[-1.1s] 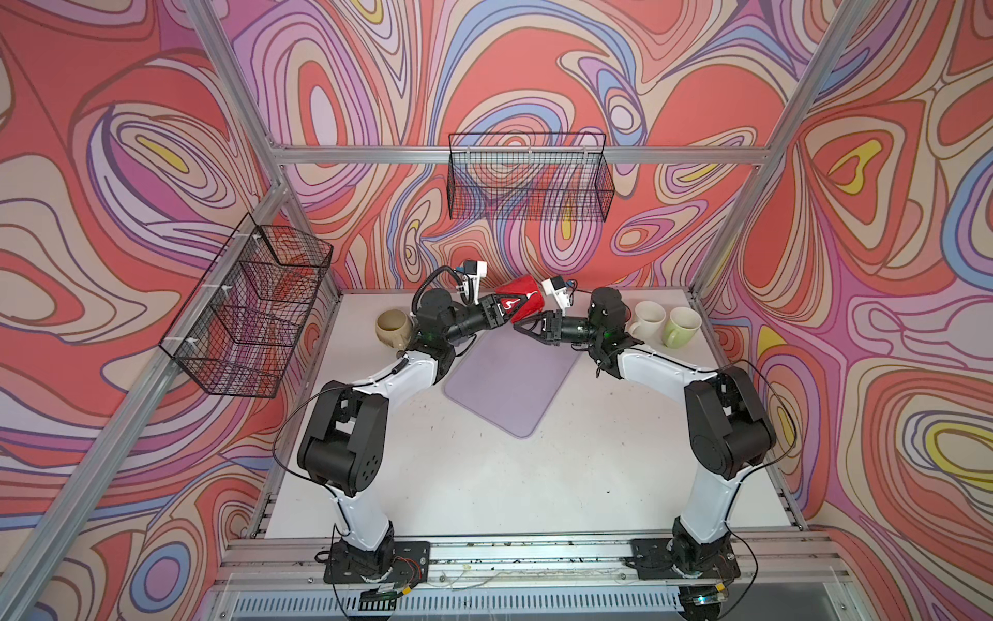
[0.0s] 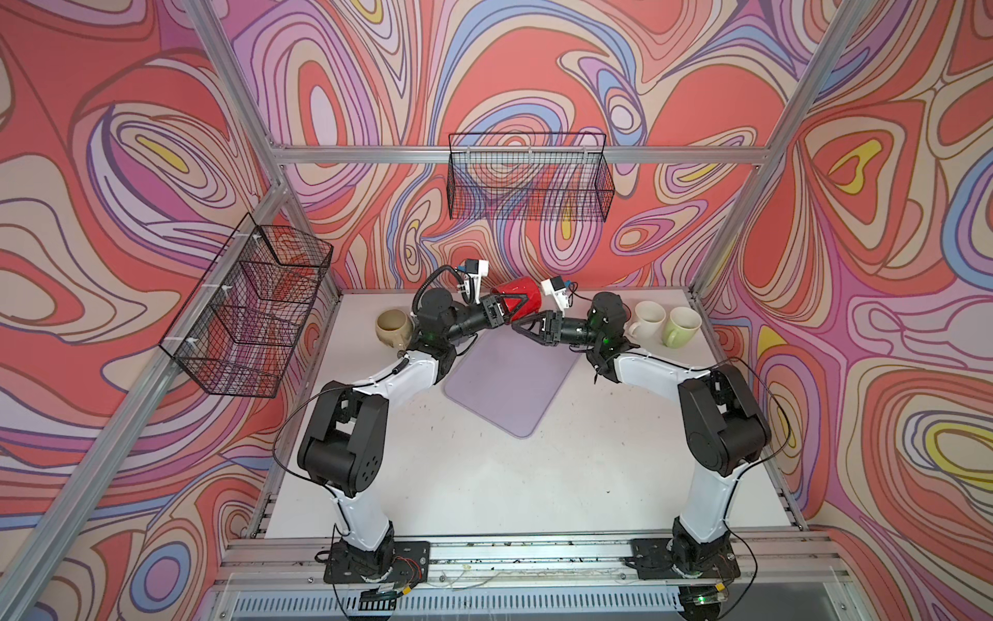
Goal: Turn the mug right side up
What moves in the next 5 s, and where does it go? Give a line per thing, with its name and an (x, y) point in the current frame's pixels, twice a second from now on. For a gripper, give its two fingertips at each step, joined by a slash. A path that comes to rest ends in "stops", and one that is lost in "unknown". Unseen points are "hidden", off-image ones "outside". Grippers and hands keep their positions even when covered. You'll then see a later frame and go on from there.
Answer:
red mug: (521, 298) (501, 301) (473, 315) (438, 336) (420, 352) (418, 354) (421, 352) (428, 348) stops
robot's left gripper: (525, 297)/(526, 297) (507, 298)/(508, 297) (484, 312)/(486, 312) (446, 336)/(448, 336) (434, 355)/(436, 355) (435, 355)/(437, 355) (438, 354)/(441, 354) (445, 350)/(447, 350) (447, 353)/(449, 353) (449, 350)/(452, 350) (447, 347)/(456, 348)
robot's right gripper: (513, 324)/(513, 326) (522, 321)/(522, 323) (526, 326)/(528, 328) (527, 332)/(531, 334) (529, 333)/(533, 335) (531, 337)/(534, 339) stops

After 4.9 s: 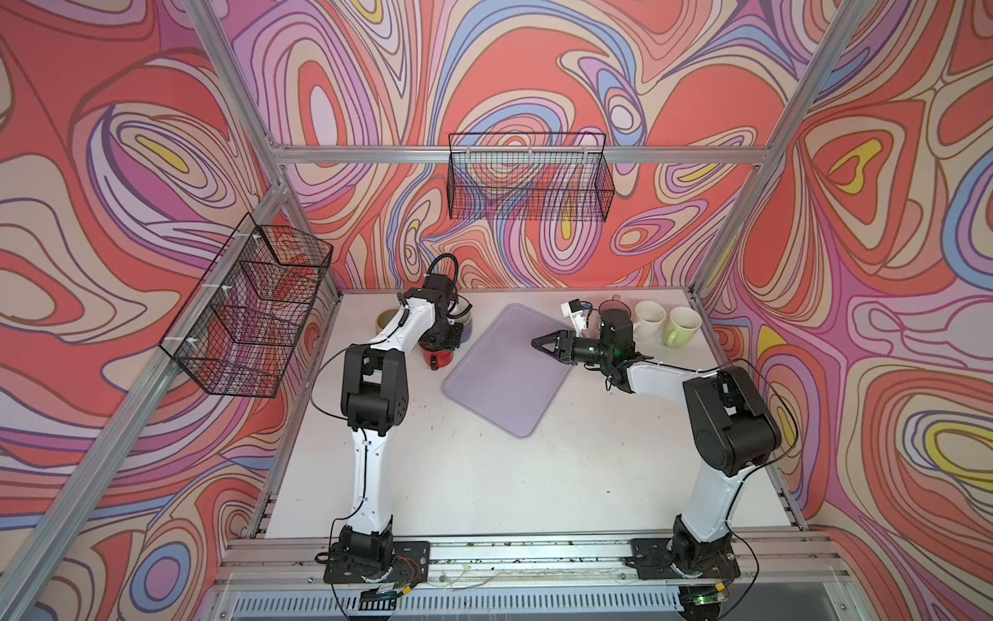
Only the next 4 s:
robot's left gripper: (448, 347)/(455, 348) (446, 343)/(458, 345) (433, 318)/(449, 321) (393, 334)/(425, 333) (360, 385)/(392, 375) (357, 392)/(394, 380) (369, 381)/(407, 375) stops
robot's right gripper: (532, 342)/(536, 345) (533, 345)/(536, 348) (534, 343)/(539, 345) (550, 330)/(566, 329) (586, 324)/(619, 323) (633, 359)/(671, 367) stops

